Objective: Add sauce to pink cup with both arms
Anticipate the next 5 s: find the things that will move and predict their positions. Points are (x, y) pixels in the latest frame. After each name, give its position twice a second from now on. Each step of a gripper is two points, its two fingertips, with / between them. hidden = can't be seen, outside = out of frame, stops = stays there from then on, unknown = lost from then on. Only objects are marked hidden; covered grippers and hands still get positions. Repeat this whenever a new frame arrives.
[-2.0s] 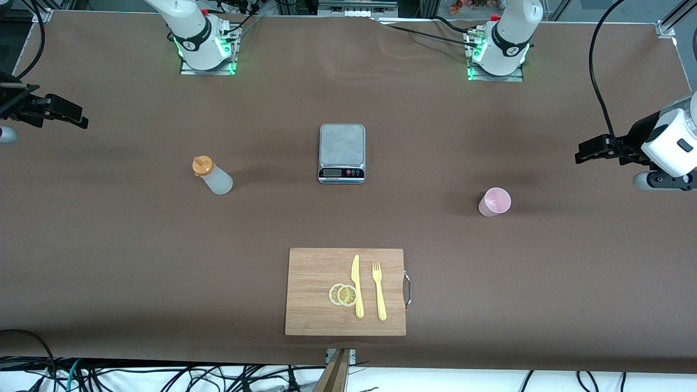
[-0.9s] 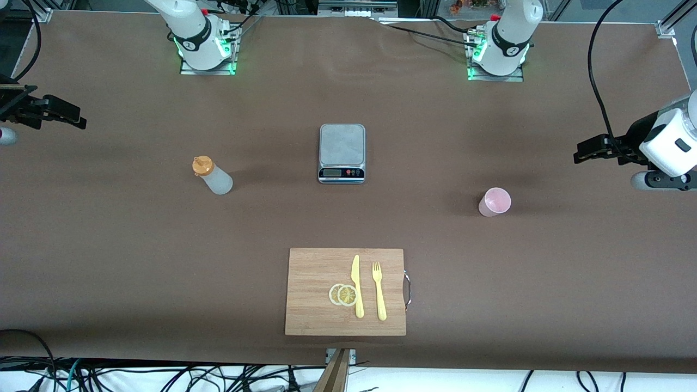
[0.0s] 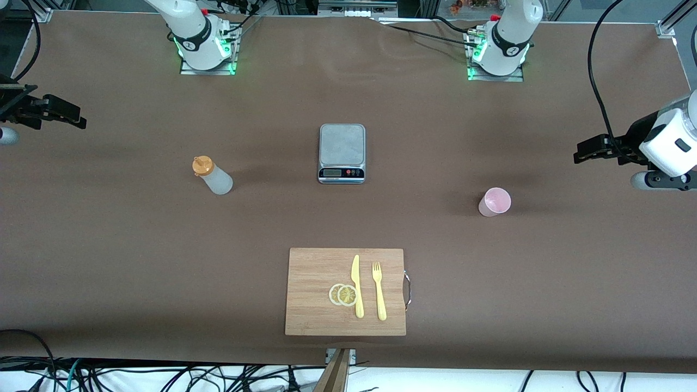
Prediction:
pink cup: (494, 203) (494, 203) (494, 203) (494, 203) (494, 203) (494, 203) (494, 203) (493, 202) (481, 199) (432, 184) (379, 157)
robot's left gripper: (576, 159)/(617, 160) (574, 160)/(614, 161) (543, 182)/(579, 183) (516, 202)/(547, 202) (504, 203)/(533, 204) (498, 200)/(523, 201) (502, 200)/(514, 201) (507, 201)/(508, 201) (496, 200)/(497, 200) (444, 184)/(445, 184) (391, 153)/(392, 153)

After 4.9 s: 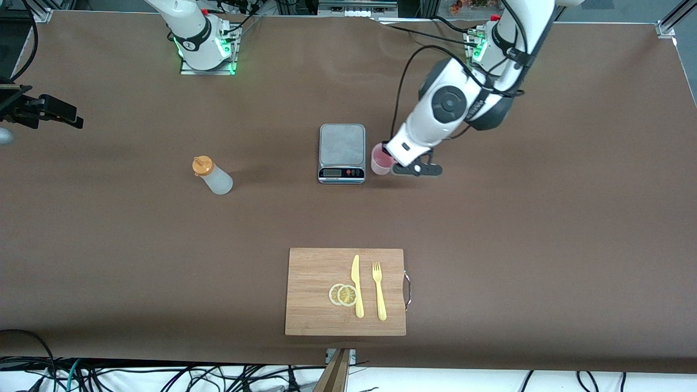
pink cup: (382, 159) (355, 144) (348, 142) stops
robot's left gripper: (396, 156)/(396, 156) (367, 137)/(368, 137) (357, 135)/(358, 135) (355, 134)/(357, 134) (346, 137)/(368, 137) (359, 147)/(392, 145) (443, 165)/(480, 162) (543, 161)/(581, 159) (569, 158)/(610, 160) stops
robot's right gripper: (38, 124)/(80, 124) (38, 124)/(80, 124) (40, 124)/(81, 123) (44, 122)/(85, 121) (44, 121)/(85, 121) (47, 125)/(88, 120) (77, 135)/(109, 118) (110, 150)/(134, 129) (115, 154)/(137, 132) (114, 154)/(135, 131) (125, 163)/(139, 136)

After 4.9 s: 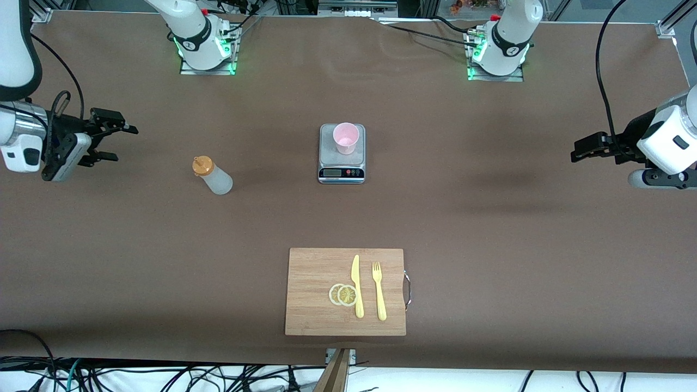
sauce bottle with orange cap: (213, 176) (213, 176) (213, 176) (213, 176) (213, 176) (213, 176) (214, 175) (215, 179) (223, 169) (253, 156) (280, 144)
robot's right gripper: (117, 157)/(136, 132) (133, 174)/(140, 144) (161, 183)/(163, 153) (179, 181)/(177, 151) (199, 185)/(196, 155) (209, 188)/(205, 159) (216, 182)/(213, 167) (216, 185)/(214, 174) (227, 176)/(225, 164) (251, 161)/(252, 149) (274, 150)/(276, 139)

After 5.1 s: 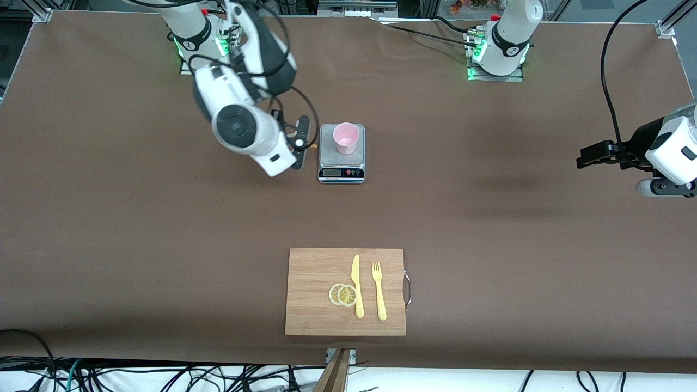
sauce bottle with orange cap: (284, 142) (287, 137) (290, 133) (293, 129) (293, 122) (293, 122) (294, 122) (296, 123) (299, 122) (302, 122) (286, 138)
robot's right gripper: (278, 147)/(281, 135) (293, 137)/(296, 126) (296, 136)/(299, 125) (298, 135)/(300, 125) (297, 129)/(299, 120) (296, 130)/(298, 120) (297, 129)/(299, 119) (298, 128)/(301, 119) (302, 130)/(304, 120) (305, 129)/(309, 119) (290, 143)/(293, 132)

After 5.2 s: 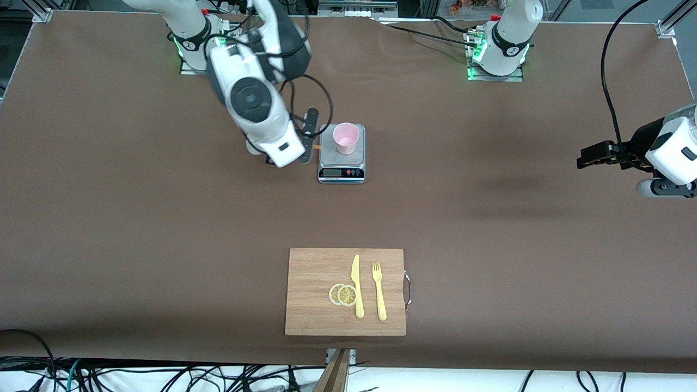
sauce bottle with orange cap: (280, 145) (249, 157) (229, 168) (220, 173) (217, 167) stops
robot's right gripper: (281, 151)/(283, 139) (246, 168)/(246, 156) (225, 176)/(222, 165) (222, 176)/(219, 166) (215, 181)/(206, 156) (174, 184)/(164, 154) (141, 178)/(137, 146) (115, 168)/(134, 138) (57, 144)/(94, 128) (59, 121)/(100, 116) (46, 136)/(89, 132)

